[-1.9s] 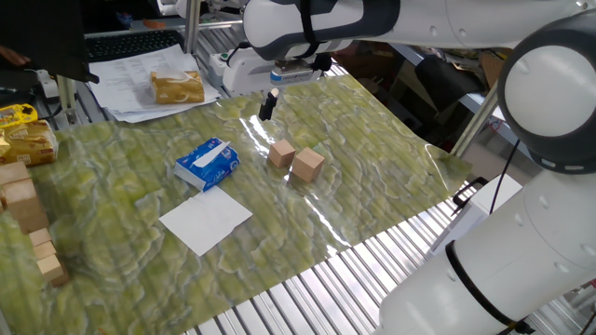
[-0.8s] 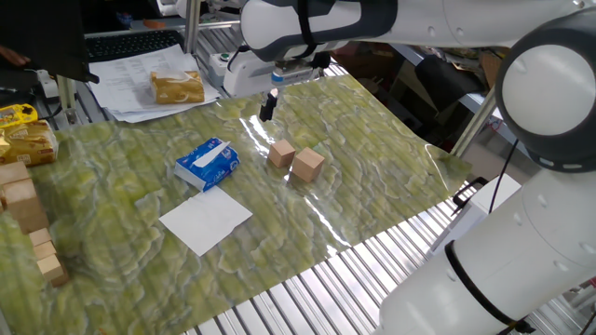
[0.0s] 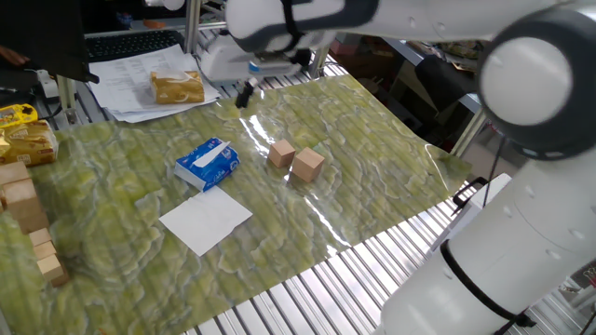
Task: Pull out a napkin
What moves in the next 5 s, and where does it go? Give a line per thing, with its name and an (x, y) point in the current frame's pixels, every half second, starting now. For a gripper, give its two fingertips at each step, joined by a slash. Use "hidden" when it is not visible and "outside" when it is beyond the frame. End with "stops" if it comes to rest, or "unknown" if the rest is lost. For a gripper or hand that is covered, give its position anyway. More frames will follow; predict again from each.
gripper: (240, 105)/(240, 105) (233, 96)/(233, 96) (236, 96)/(236, 96) (235, 96)/(235, 96) (236, 97)/(236, 97) (237, 98)/(237, 98) (236, 98)/(236, 98) (230, 104)/(230, 104) (230, 104)/(230, 104) (230, 104)/(230, 104) (244, 104)/(209, 112)

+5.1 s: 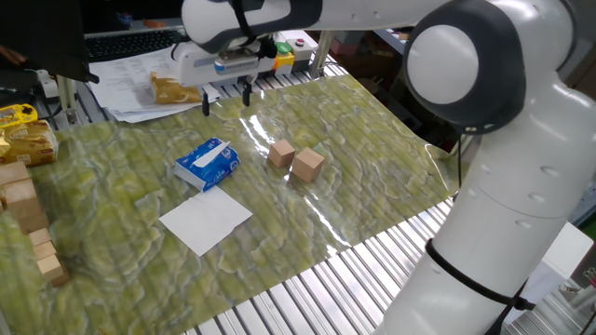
gripper: (244, 104)/(209, 112) (239, 119)/(205, 128) (232, 135)/(200, 144) (230, 139)/(198, 148) (231, 143)/(200, 152) (230, 150)/(199, 159) (230, 151)/(199, 160) (230, 151)/(199, 160) (230, 151)/(199, 160) (230, 151)/(199, 160) (214, 156)/(214, 156)

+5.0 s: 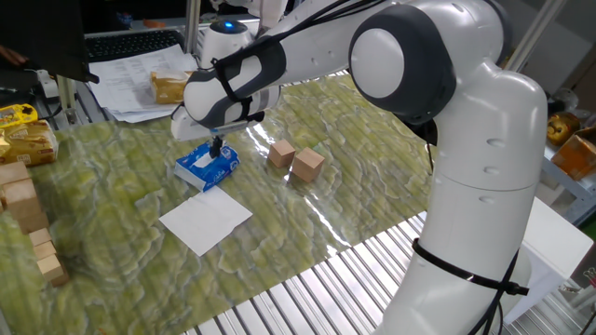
gripper: (214, 156)/(214, 156) (214, 155)/(214, 155) (214, 154)/(214, 154) (214, 154)/(214, 154) (214, 154)/(214, 154) (214, 154)/(214, 154) (228, 150)/(197, 157) stops

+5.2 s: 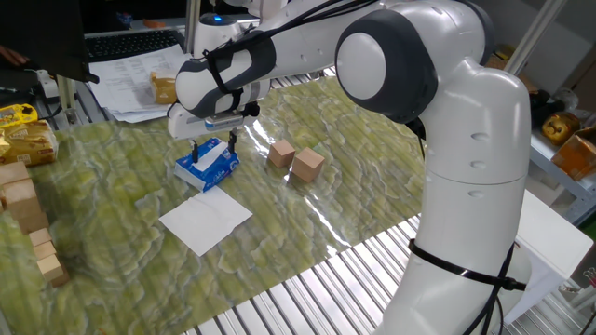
gripper: (228, 152)/(197, 160) (228, 152)/(197, 160) (228, 152)/(197, 160) (228, 152)/(197, 160) (214, 155)/(214, 155) (215, 153)/(215, 153) (215, 153)/(215, 153) (215, 153)/(215, 153) (235, 148)/(202, 147) (243, 140)/(211, 134) (241, 142)/(209, 135)

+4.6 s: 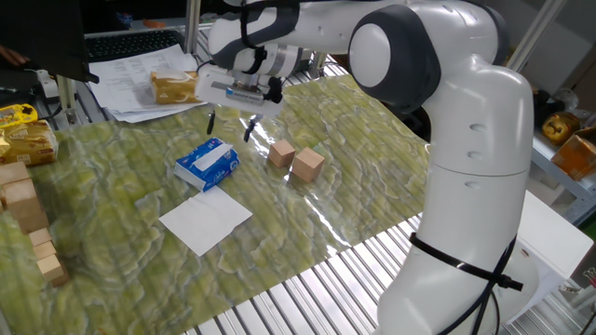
gripper: (243, 140)/(211, 134) (241, 142)/(209, 135) (229, 154)/(196, 145) (227, 157)/(194, 148) (226, 158)/(194, 149) (226, 159)/(193, 150) (226, 158)/(193, 150) (226, 158)/(193, 150) (226, 158)/(193, 150) (210, 153)/(210, 153) (215, 142)/(215, 142)

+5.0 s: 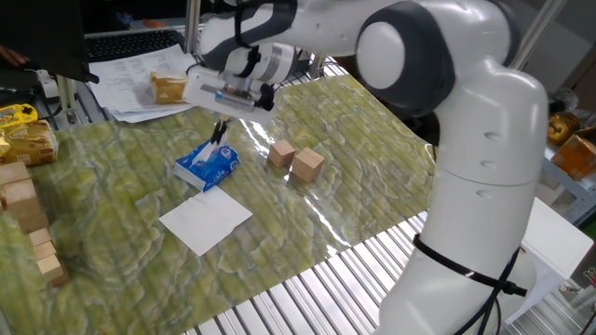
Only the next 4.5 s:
white napkin: (205, 154) (208, 152) (212, 148) (216, 145) (206, 150) (196, 156) (189, 166) (183, 173) (180, 208) (180, 208)
gripper: (215, 142)/(215, 142) (218, 140)/(218, 140) (225, 129)/(225, 129) (225, 123)/(225, 123) (213, 128)/(213, 128) (201, 137)/(201, 137) (191, 146)/(191, 146) stops

